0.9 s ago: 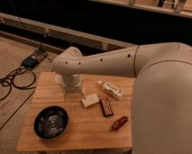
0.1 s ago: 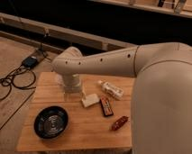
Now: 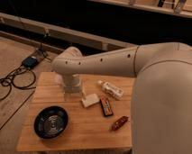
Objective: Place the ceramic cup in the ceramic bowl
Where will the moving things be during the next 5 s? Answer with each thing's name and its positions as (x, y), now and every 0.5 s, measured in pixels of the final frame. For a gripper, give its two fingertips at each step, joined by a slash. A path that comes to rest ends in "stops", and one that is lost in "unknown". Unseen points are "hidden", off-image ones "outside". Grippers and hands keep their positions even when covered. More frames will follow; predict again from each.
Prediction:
white ceramic cup: (63, 82) (63, 82) (63, 82) (63, 82) (63, 82) (63, 82) (63, 82) (64, 82) (66, 83) (66, 84) (63, 87)
robot's right gripper: (67, 101)/(86, 99) (67, 101)/(86, 99) (67, 101)/(86, 99) (67, 101)/(86, 99) (64, 97)/(81, 91) (62, 88)/(76, 79) (58, 87)/(70, 77) (55, 90)/(66, 80) (57, 92)/(63, 86) (60, 88)/(61, 88) (59, 91)/(60, 90)

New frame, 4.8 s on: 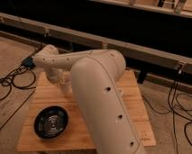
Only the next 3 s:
white ceramic cup: (65, 84) (61, 91) (56, 100) (52, 109) (47, 119) (48, 117) (49, 115)
robot's right gripper: (60, 89)/(61, 88) (55, 96)/(56, 95) (48, 110)/(49, 109) (39, 124)/(40, 123) (40, 129)/(41, 127) (39, 131)/(47, 119) (36, 133)/(49, 116)

